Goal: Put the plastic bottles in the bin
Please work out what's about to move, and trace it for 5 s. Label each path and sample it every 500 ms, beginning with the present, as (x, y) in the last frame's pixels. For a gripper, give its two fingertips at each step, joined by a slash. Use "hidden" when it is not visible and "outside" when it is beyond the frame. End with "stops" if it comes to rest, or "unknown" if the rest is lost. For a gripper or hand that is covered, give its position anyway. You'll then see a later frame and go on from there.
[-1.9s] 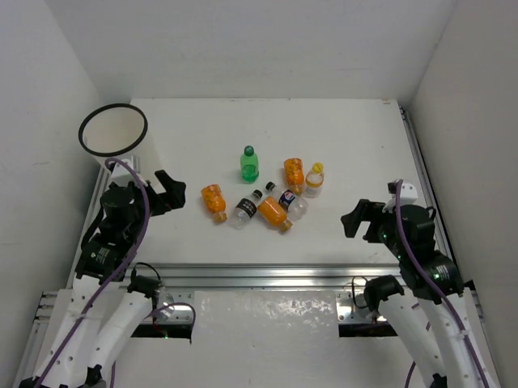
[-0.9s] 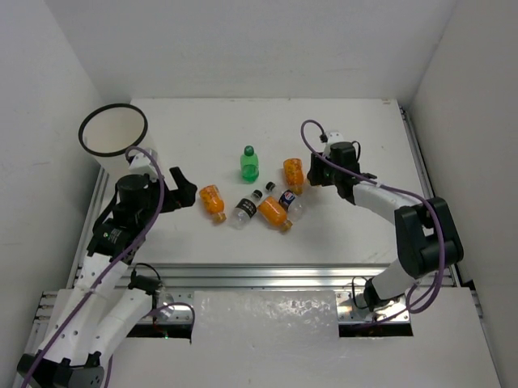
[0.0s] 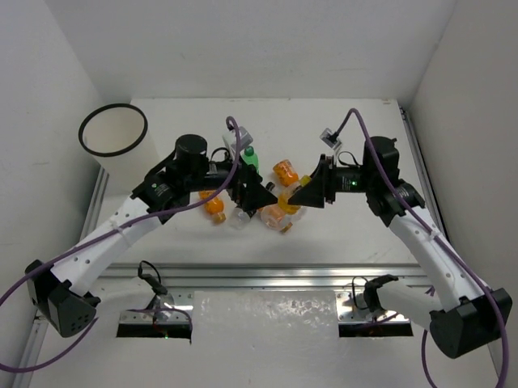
clear bottle with yellow cap: (287, 202) (291, 201) hidden hidden hidden hidden hidden (121, 154) (121, 154) hidden hidden
orange bottle: (287, 175) (293, 173) (298, 173) (302, 173) (305, 174) (298, 185) (294, 194) (271, 164) (105, 121) hidden hidden
clear bottle with blue label: (287, 200) (287, 200) (287, 200) (287, 200) (287, 200) (287, 200) (287, 200) (287, 200) (287, 200) (287, 200) (308, 196)
robot's left gripper: (265, 181)/(277, 200) (293, 214)/(295, 227) (151, 120)/(168, 111) (91, 133)/(112, 115) (112, 125)/(142, 107) (215, 156)/(235, 158) (281, 188)/(295, 198) (258, 155)/(272, 156) (84, 118)/(95, 105) (88, 128)/(112, 104) (188, 147)/(213, 143)
robot's right gripper: (290, 200)/(291, 194) (290, 202)/(288, 196) (305, 172)/(327, 169) (306, 186)/(331, 186) (296, 169)/(317, 168) (297, 175)/(308, 172) (290, 205)/(292, 192) (291, 195)/(304, 178) (298, 200)/(321, 196) (287, 196)/(302, 190) (303, 201)/(315, 198)

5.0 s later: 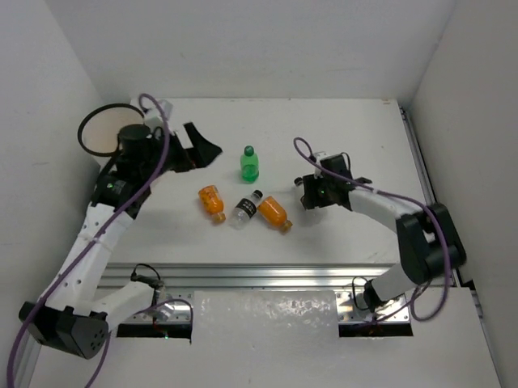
clear bottle with blue label: (308, 196) (288, 196) (285, 187) (158, 141) (112, 140) hidden hidden hidden hidden hidden hidden
orange bottle: (274, 213) (274, 213) (274, 213) (274, 213) (274, 213) (289, 222) (288, 215) (286, 215) (179, 146) (123, 130) (129, 144)
robot's left gripper: (197, 153)/(221, 150) (275, 188)/(288, 198) (287, 179)/(292, 181) (78, 100)/(85, 90) (93, 131)/(115, 109) (177, 146)/(203, 140) (273, 215)/(288, 224) (282, 209)/(294, 213) (206, 145)/(222, 139) (80, 116)/(96, 99) (103, 134)/(132, 114)
robot's right gripper: (305, 203)/(317, 200) (290, 205)/(295, 196) (289, 213)/(297, 194) (297, 212)/(318, 207) (271, 210)/(292, 199) (282, 221)/(295, 215) (282, 225)/(290, 212) (282, 229)/(288, 215) (293, 217)/(314, 203) (290, 219)/(313, 210) (254, 196)/(279, 197)

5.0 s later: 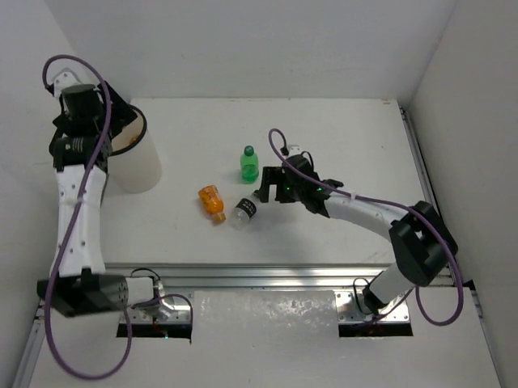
clear bottle with black label: (245, 209) (245, 209) (270, 227) (278, 224) hidden (117, 145) hidden (114, 148) stops
orange bottle: (212, 203) (212, 203) (212, 203) hidden (212, 203) (212, 203) (216, 203) (238, 214) (252, 219) (241, 197) (153, 149)
robot's left gripper: (98, 132)/(126, 111) (129, 175)/(158, 160) (201, 177)/(223, 175) (270, 223)/(285, 229) (235, 172)/(246, 171) (87, 119)/(98, 107) (100, 129)/(129, 108) (153, 170)/(179, 162) (225, 200)/(237, 202) (248, 206)/(257, 208) (101, 115)/(116, 101)
robot's right gripper: (258, 194)/(283, 193) (235, 208)/(260, 210) (266, 242)/(276, 234) (265, 239)/(272, 226) (271, 231)/(293, 211) (270, 233)/(294, 216) (209, 203)/(232, 189) (228, 221)/(240, 212) (245, 231)/(252, 214) (243, 233)/(254, 208) (271, 212)/(295, 197)

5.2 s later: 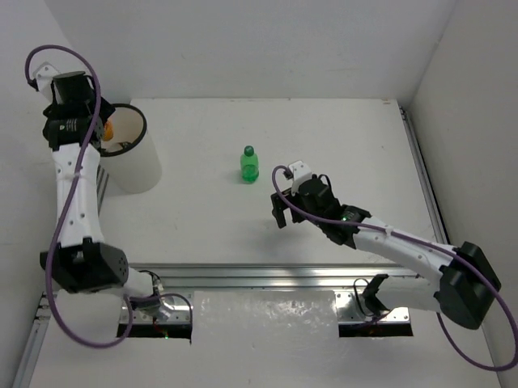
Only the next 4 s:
orange bottle: (104, 126) (129, 135) (131, 131) (131, 131) (131, 131) hidden (131, 131) stops
green bottle: (249, 164) (250, 164) (254, 168) (269, 191) (263, 188) (163, 119) (95, 121) (118, 132) (118, 131)
robot's left gripper: (85, 123)/(100, 109) (117, 144)/(145, 126) (127, 160)/(155, 145) (229, 191)/(246, 196) (276, 214)/(284, 225) (221, 159)/(235, 157) (104, 145)/(117, 132) (104, 134)/(131, 115) (129, 196)/(159, 190)
robot's right gripper: (273, 211)/(298, 198) (244, 173)/(268, 162) (243, 164)/(256, 158) (264, 184)/(271, 181) (273, 205)/(273, 199) (288, 181)/(302, 180) (304, 189)/(325, 189) (308, 196)/(331, 193) (342, 216)/(370, 211)

